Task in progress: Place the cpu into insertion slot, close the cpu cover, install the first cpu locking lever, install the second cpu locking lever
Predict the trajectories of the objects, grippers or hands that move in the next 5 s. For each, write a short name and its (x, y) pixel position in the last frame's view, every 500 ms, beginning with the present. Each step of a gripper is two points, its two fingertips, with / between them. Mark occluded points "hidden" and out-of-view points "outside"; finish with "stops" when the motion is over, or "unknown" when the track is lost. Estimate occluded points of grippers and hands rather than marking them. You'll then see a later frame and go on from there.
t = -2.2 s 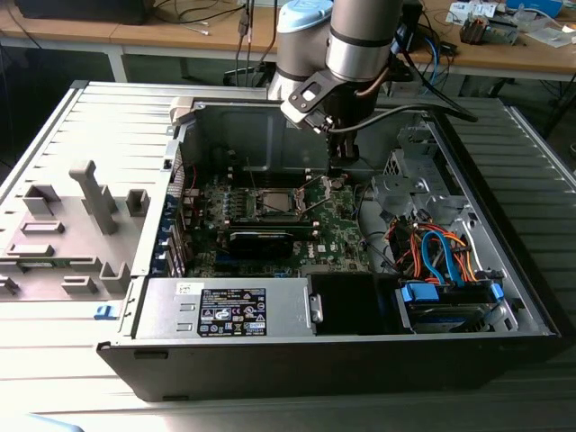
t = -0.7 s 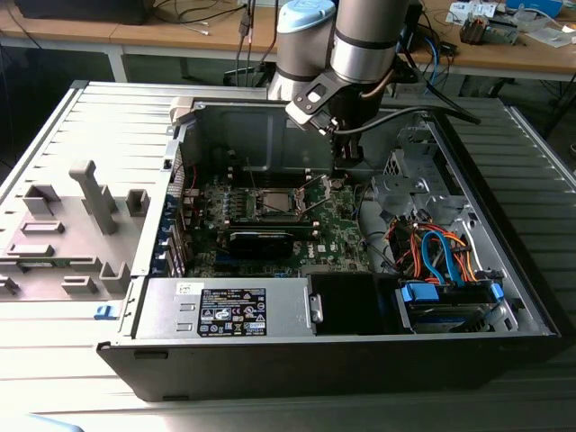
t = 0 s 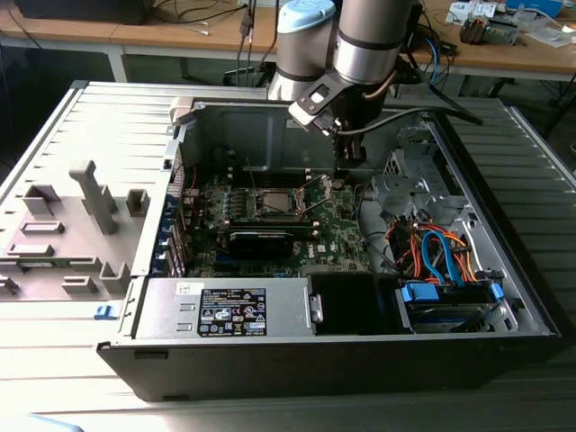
gripper: (340, 177)/(340, 176) (342, 177)/(342, 177) (344, 177)/(344, 177) (345, 177)/(345, 177) (347, 178)/(347, 178) (348, 178)/(348, 178) (349, 179)/(349, 178) stops

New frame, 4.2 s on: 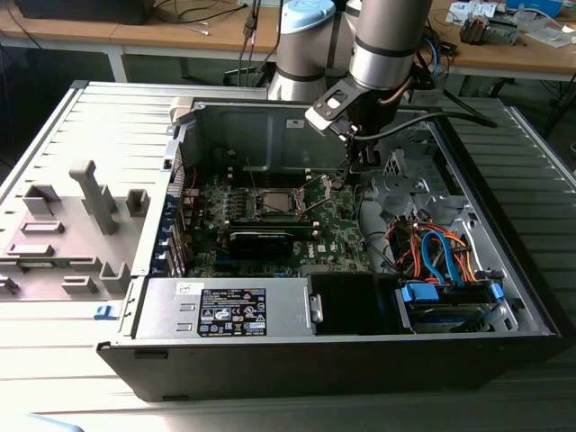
gripper: (352, 180)/(352, 179) (352, 181)/(352, 181) (351, 183)/(351, 183) (348, 186)/(348, 185) (347, 187)/(347, 187) (345, 189)/(345, 188) (340, 190)/(340, 189) (335, 190)/(335, 189) stops

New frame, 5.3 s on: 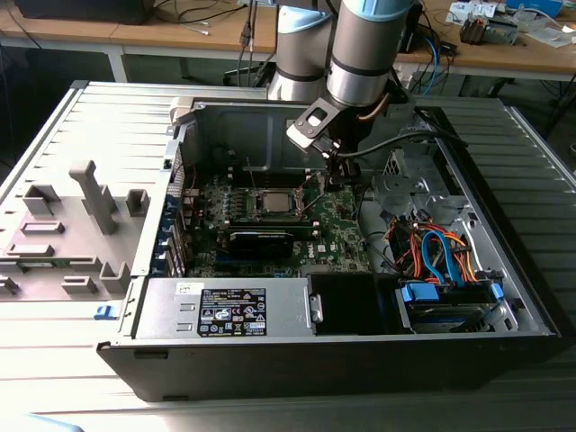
gripper: (332, 190)/(332, 189) (330, 190)/(330, 189) (330, 190)/(329, 189) (329, 190)/(329, 189) (328, 190)/(328, 189) (325, 190)/(325, 189) (323, 190)/(323, 189) (321, 190)/(321, 189) (318, 190)/(318, 189) stops

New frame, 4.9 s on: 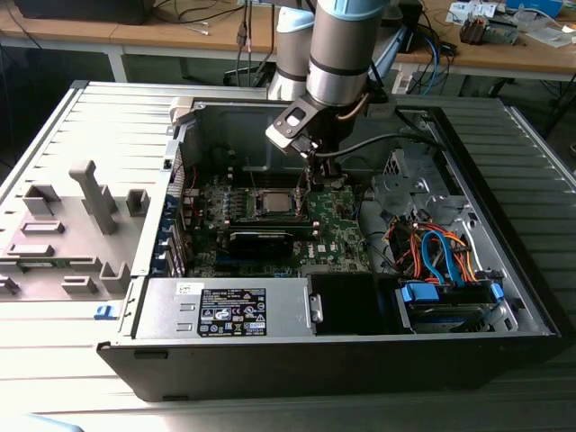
metal CPU socket cover: (301, 188) (301, 188) (300, 187) (299, 187) (297, 187) (288, 194) (278, 202) stops
gripper: (315, 190)/(315, 190) (314, 190)/(314, 190) (313, 190)/(313, 190) (312, 190)/(312, 190) (309, 190)/(309, 190) (307, 190)/(307, 190) (305, 190)/(305, 190) (303, 190)/(303, 190) (299, 190)/(299, 190) (297, 190)/(297, 190) (294, 191)/(294, 190)

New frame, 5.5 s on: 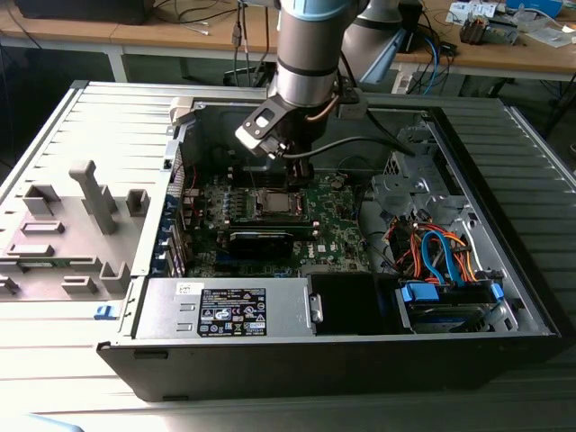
gripper: (292, 191)/(292, 191) (291, 191)/(291, 191) (288, 191)/(288, 191) (280, 192)/(280, 191) (277, 192)/(277, 192) (275, 192)/(275, 192) (274, 192)/(274, 192) (272, 192)/(272, 192) (269, 192)/(269, 192) stops

